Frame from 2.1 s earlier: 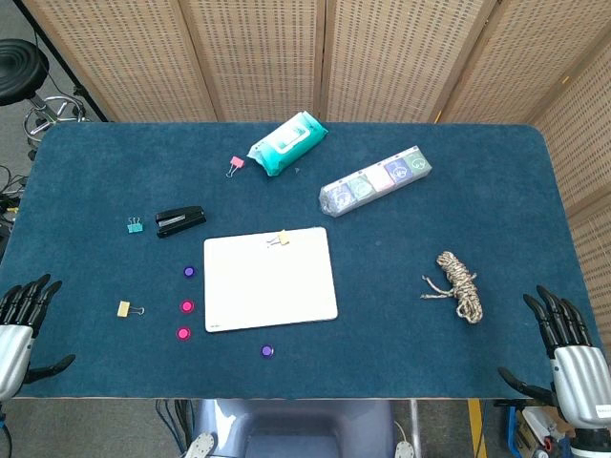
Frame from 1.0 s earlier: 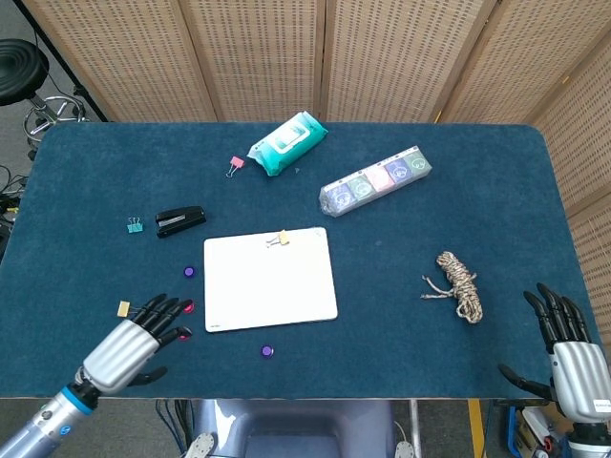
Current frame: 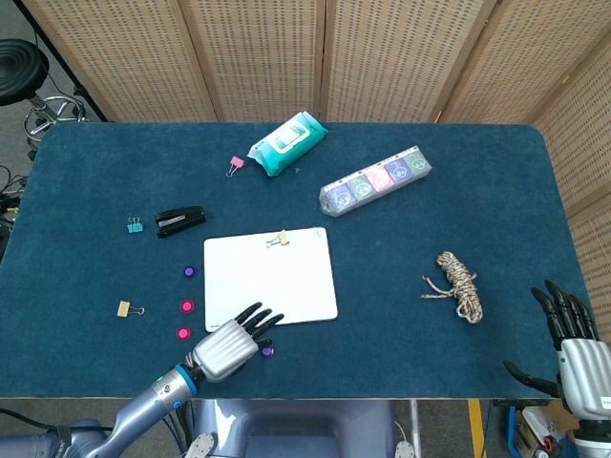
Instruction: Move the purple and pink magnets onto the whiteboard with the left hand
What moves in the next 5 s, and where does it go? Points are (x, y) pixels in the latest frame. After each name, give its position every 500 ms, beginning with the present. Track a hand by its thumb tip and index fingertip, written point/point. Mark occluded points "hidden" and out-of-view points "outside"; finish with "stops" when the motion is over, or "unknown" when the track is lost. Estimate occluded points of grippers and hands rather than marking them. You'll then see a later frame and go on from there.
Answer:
left robot hand: (257, 355)/(271, 342) (269, 354)/(284, 342) (274, 353)/(290, 341) (275, 351)/(291, 340) (272, 348)/(287, 338) (271, 346)/(285, 336) (270, 343)/(284, 332) (262, 321)/(274, 310) (248, 283)/(259, 272) (234, 260)/(244, 250) (219, 245)/(228, 235)

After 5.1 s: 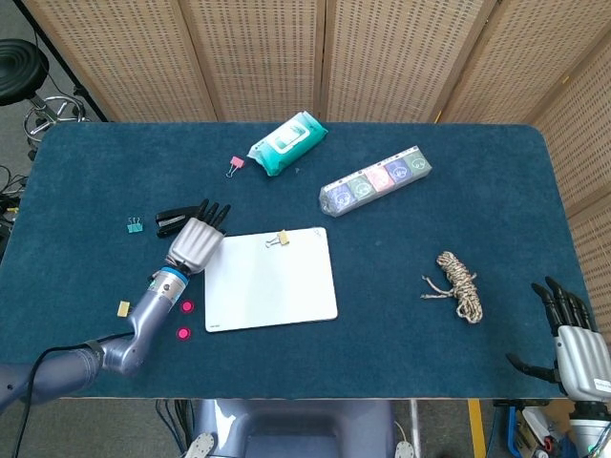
purple round magnet: hidden hidden hidden (189, 272) (189, 272) (189, 272) (188, 273) (187, 273) (197, 267) (211, 260) (222, 258)
left robot hand: (216, 242)/(224, 232) (214, 243)/(223, 233) (215, 244)/(228, 230) (190, 268)/(205, 243) (179, 280)/(194, 253) (184, 280)/(196, 258) (186, 278)/(195, 264) (185, 279)/(194, 266) (194, 273)/(203, 258) (208, 268)/(217, 252) (218, 266)/(226, 251)

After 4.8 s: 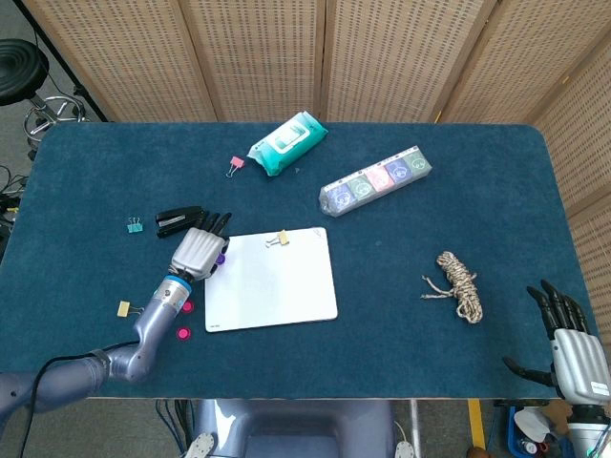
pink round magnet: (187, 306) (187, 306) (187, 306) (187, 306) (187, 306) (187, 306) (187, 307) (186, 307) (185, 308) (186, 302) (214, 281)
left robot hand: (216, 266)/(224, 251) (221, 265)/(229, 251) (224, 266)/(237, 242) (201, 283)/(216, 260) (180, 303)/(195, 280) (176, 315)/(190, 293) (182, 316)/(194, 298) (184, 315)/(194, 302) (184, 316)/(193, 302) (184, 309)/(194, 296) (213, 289)/(222, 275)

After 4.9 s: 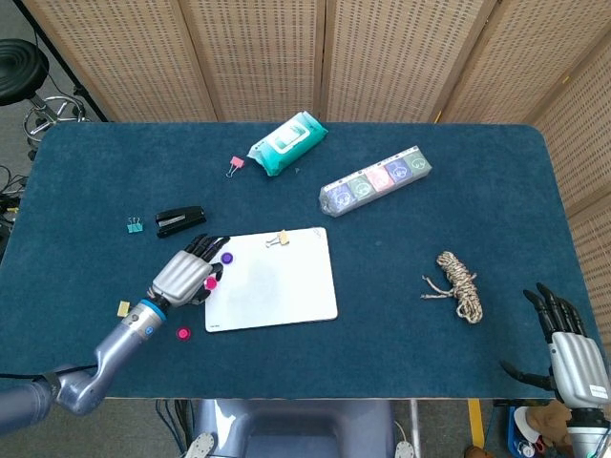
pink round magnet: (210, 283) (231, 271) (241, 268) stops
left robot hand: (209, 291)/(218, 278) (231, 279)/(238, 266) (240, 276)/(247, 263) (245, 274)/(253, 262) (246, 275)/(252, 262) (243, 274)/(250, 260) (240, 275)/(250, 256) (226, 282)/(238, 260) (185, 315)/(201, 289) (157, 336)/(173, 310) (165, 343)/(182, 320)

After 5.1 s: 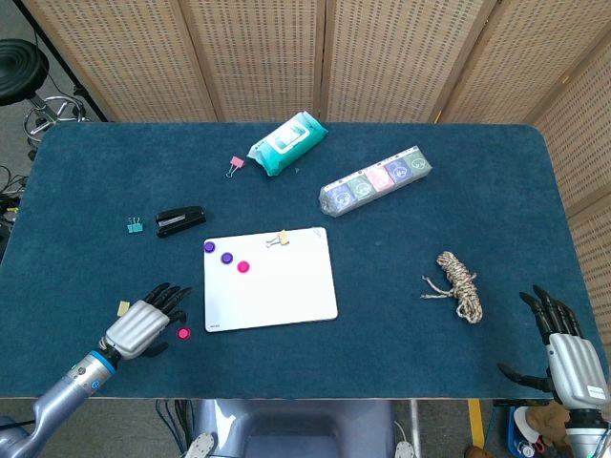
pink round magnet: (183, 333) (183, 333) (181, 336) (180, 335) (190, 321) (230, 293) (259, 279) (267, 275) (265, 275) stops
left robot hand: (167, 344)/(184, 322) (174, 344)/(188, 325) (179, 343)/(188, 330) (178, 343)/(186, 329) (186, 328)/(196, 315) (226, 301)/(235, 286) (256, 287)/(264, 272) (264, 283)/(271, 269) (263, 282)/(270, 268) stops
right robot hand: (498, 364)/(520, 293) (500, 364)/(522, 293) (501, 364)/(523, 293) (500, 364)/(522, 293) (501, 364)/(523, 293) (503, 363)/(525, 292) (506, 359)/(529, 288) stops

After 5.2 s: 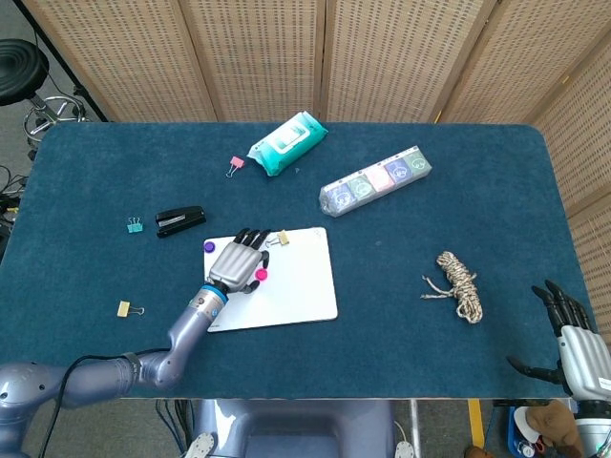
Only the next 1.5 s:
left robot hand: (259, 282)/(265, 267) (255, 282)/(267, 253) (223, 277)/(240, 222) (150, 294)/(154, 229)
right robot hand: (508, 358)/(533, 287) (508, 358)/(533, 287) (508, 356)/(534, 285) (512, 350)/(543, 280)

